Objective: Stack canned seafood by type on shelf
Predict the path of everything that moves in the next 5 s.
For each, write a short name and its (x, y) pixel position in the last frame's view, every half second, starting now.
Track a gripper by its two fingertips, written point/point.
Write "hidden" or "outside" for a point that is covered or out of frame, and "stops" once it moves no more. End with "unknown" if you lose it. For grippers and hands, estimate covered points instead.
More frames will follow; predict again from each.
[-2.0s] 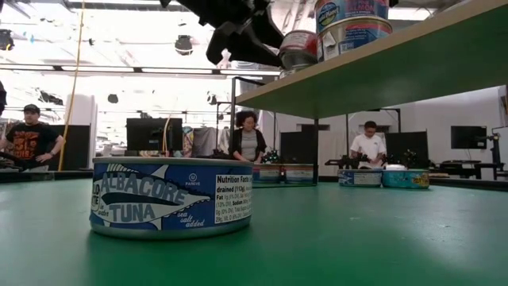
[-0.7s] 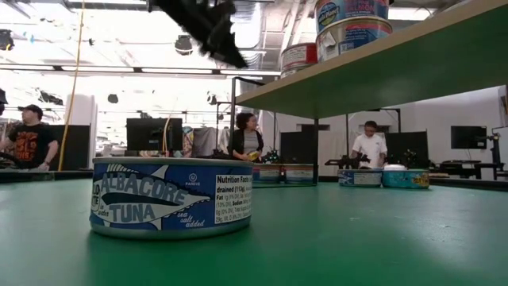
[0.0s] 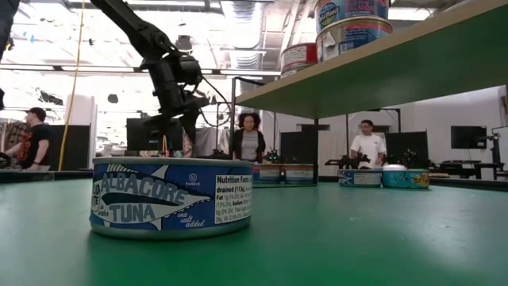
robot's left gripper: (180, 147)/(193, 143) (176, 153)/(185, 150) (168, 164)/(175, 161) (150, 171)/(151, 171) (148, 137)/(148, 137) (154, 123)/(171, 123) (154, 119)/(183, 118) (147, 140)/(176, 134) (152, 150)/(183, 147) (148, 158)/(176, 159) (153, 159)/(169, 161)
robot's right gripper: outside/(335, 9) outside/(335, 8) outside/(334, 8) outside/(334, 8) outside/(334, 8) outside/(334, 8) outside outside outside stops

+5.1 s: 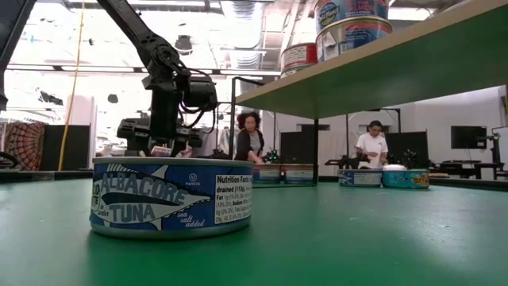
blue and pink seafood can: (160, 161) (193, 106) (226, 51) (252, 7) hidden hidden hidden hidden hidden (327, 2) (327, 2)
robot's left gripper: (152, 159)/(168, 161) (177, 125)/(191, 130) (207, 47)/(214, 49) outside outside outside outside outside outside outside/(311, 11) outside/(313, 10)
robot's right gripper: outside outside outside outside/(333, 1) outside outside outside outside outside outside outside

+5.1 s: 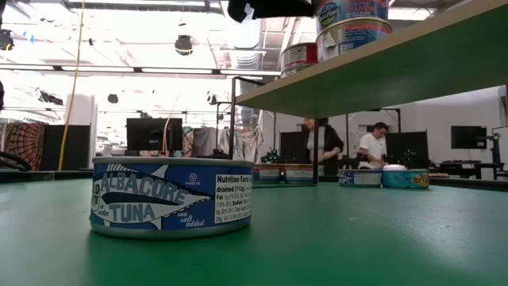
robot's left gripper: outside/(312, 12) outside/(310, 14) outside (167, 87)/(164, 73) (163, 144)/(178, 135) (171, 171)/(182, 166) (174, 168)/(174, 168) (151, 173)/(151, 173) (161, 134)/(164, 133) (192, 134)/(198, 129) (192, 153)/(185, 154)

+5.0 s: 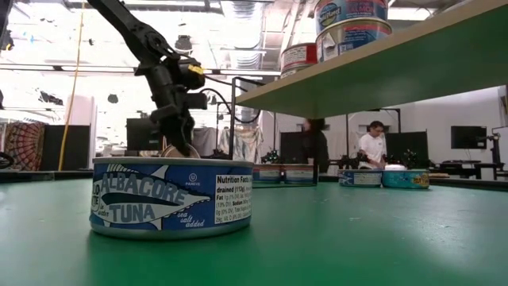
blue can with gold lid: (180, 162) (177, 155) (209, 80) hidden hidden hidden hidden hidden hidden hidden hidden
robot's left gripper: (192, 153)/(185, 154) (169, 159)/(165, 158) (207, 80)/(208, 67) outside outside outside outside outside outside outside outside
robot's right gripper: outside outside outside outside outside outside/(341, 5) outside/(339, 3) outside/(338, 3) outside/(337, 0) stops

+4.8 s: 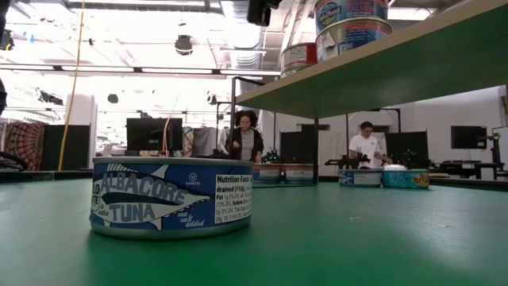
blue Wild Planet salmon can: (352, 10) (352, 10) (352, 10) (352, 10) (352, 10) (352, 10) (355, 10) (360, 8) stops
salmon can with torn label: (354, 40) (354, 40) (354, 40) (354, 40) (354, 40) (354, 40) (356, 39) (361, 38) stops

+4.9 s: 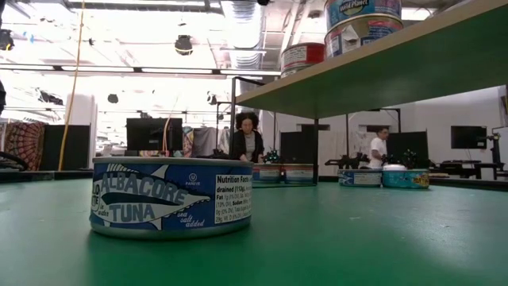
blue Wild Planet salmon can: (363, 8) (366, 7) (402, 5) hidden hidden hidden hidden hidden hidden hidden hidden
salmon can with torn label: (364, 37) (367, 36) (379, 28) (429, 8) (440, 6) (440, 6) (441, 6) (448, 5) (447, 5) (444, 6) (443, 6)
robot's left gripper: outside outside outside outside outside outside (407, 11)/outside (437, 0)/outside outside outside outside

